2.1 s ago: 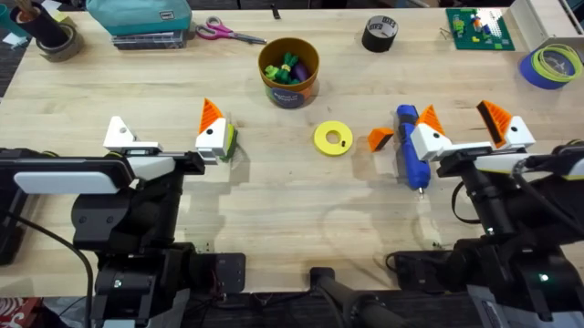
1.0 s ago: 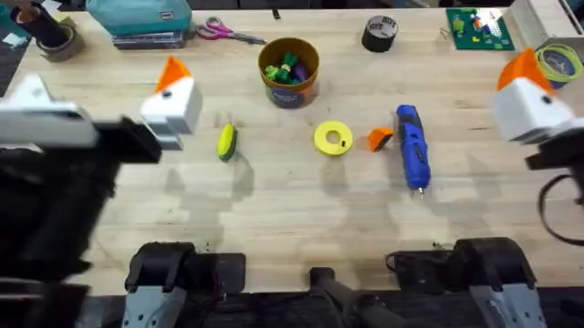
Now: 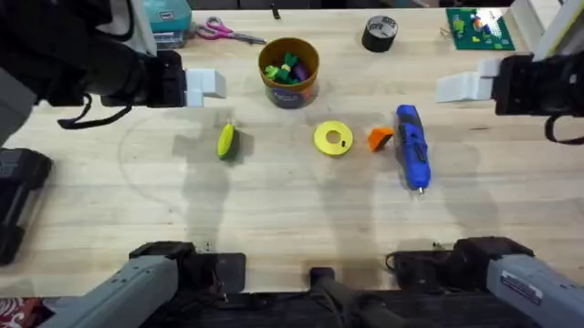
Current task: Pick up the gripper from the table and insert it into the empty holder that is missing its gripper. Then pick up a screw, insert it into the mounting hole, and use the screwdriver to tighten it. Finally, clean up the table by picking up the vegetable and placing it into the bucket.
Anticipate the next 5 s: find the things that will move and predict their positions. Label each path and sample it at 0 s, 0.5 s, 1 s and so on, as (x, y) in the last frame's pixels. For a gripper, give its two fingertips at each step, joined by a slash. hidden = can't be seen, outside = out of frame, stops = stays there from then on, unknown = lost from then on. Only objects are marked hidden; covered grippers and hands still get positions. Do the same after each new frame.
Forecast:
left gripper: (102, 93)/(217, 92) (123, 119)/(217, 120) (182, 133)/(252, 138) (188, 134)/(253, 144) (195, 125)/(242, 137) (202, 115)/(228, 126) (193, 100)/(208, 109) (150, 87)/(204, 92) (114, 87)/(226, 94) (108, 77)/(224, 81) (93, 55)/(218, 50)

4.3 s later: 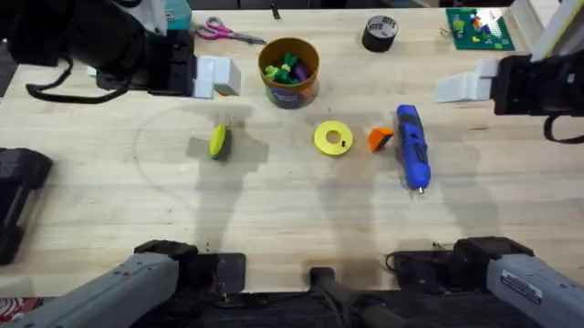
left gripper: (114, 87)/(226, 94) (99, 64)/(220, 62) (84, 41)/(214, 31) (108, 46)/(217, 28) (133, 78)/(227, 67) (147, 87)/(241, 89) (178, 101)/(263, 119) (205, 113)/(281, 146) (227, 123)/(295, 174) (236, 127)/(299, 185) (237, 128)/(299, 186)

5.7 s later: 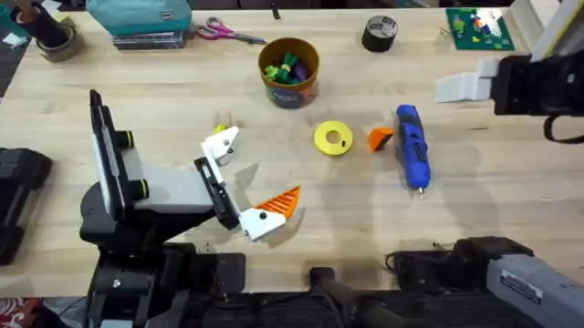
right gripper: (441, 96)/(539, 96) (432, 103)/(529, 102) (403, 117)/(491, 107) (375, 125)/(454, 105) (370, 138)/(443, 119) (364, 140)/(432, 126) (360, 141)/(425, 131) (361, 141)/(419, 133) (368, 140)/(409, 134) (381, 138)/(391, 136) (387, 133)/(396, 131)

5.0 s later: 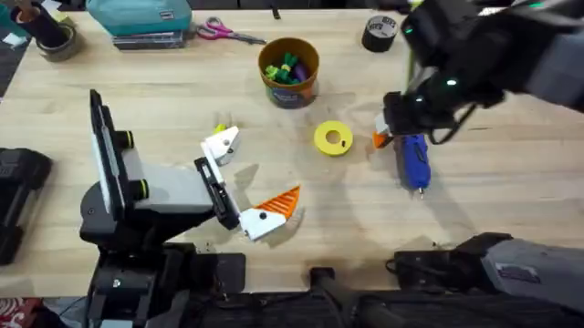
orange gripper finger: (384, 135) (394, 98) (349, 72) (294, 51) (307, 66) (306, 110) (303, 120) (293, 126) (283, 132) (277, 137) (272, 141)
right gripper: (387, 133)/(396, 131) (392, 97)/(402, 100) (347, 68)/(354, 74) (299, 51)/(305, 57) (315, 65)/(319, 76) (311, 103)/(318, 116) (307, 112)/(311, 125) (298, 118)/(303, 129) (289, 123)/(294, 134) (283, 128)/(289, 138) (279, 132)/(284, 143)

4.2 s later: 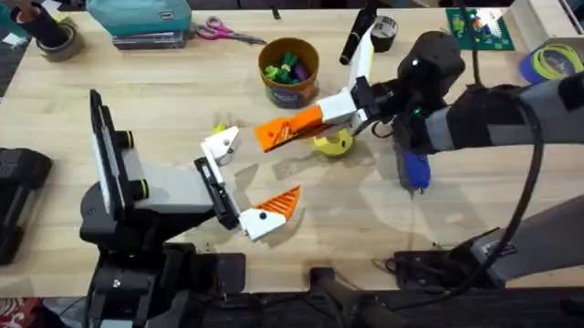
orange gripper finger: (279, 135) (275, 138) (271, 142) (267, 145) (265, 143) (261, 144) (259, 146) (256, 146) (254, 145) (249, 146) (245, 147)
right gripper: (286, 126)/(291, 136) (282, 130)/(287, 140) (278, 134)/(283, 144) (274, 136)/(279, 147) (273, 135)/(278, 147) (270, 135)/(275, 147) (267, 138)/(272, 149) (264, 138)/(269, 149) (261, 137)/(266, 149) (257, 138)/(262, 151) (251, 138)/(256, 151)

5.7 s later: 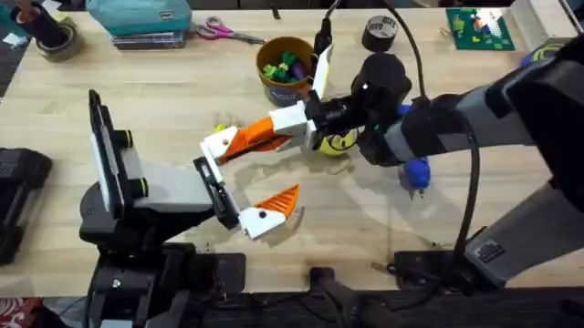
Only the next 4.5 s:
left gripper: (236, 127)/(298, 184) (236, 127)/(298, 184) (244, 129)/(299, 184) (258, 134)/(299, 185) (271, 138)/(299, 186) stops
right gripper: (244, 135)/(250, 149) (244, 134)/(250, 149) (243, 132)/(251, 150) (241, 129)/(252, 151) (240, 127)/(253, 153) (242, 122)/(257, 152) (278, 116)/(293, 143) (328, 111)/(354, 129) (369, 109)/(408, 118) (385, 112)/(431, 114)

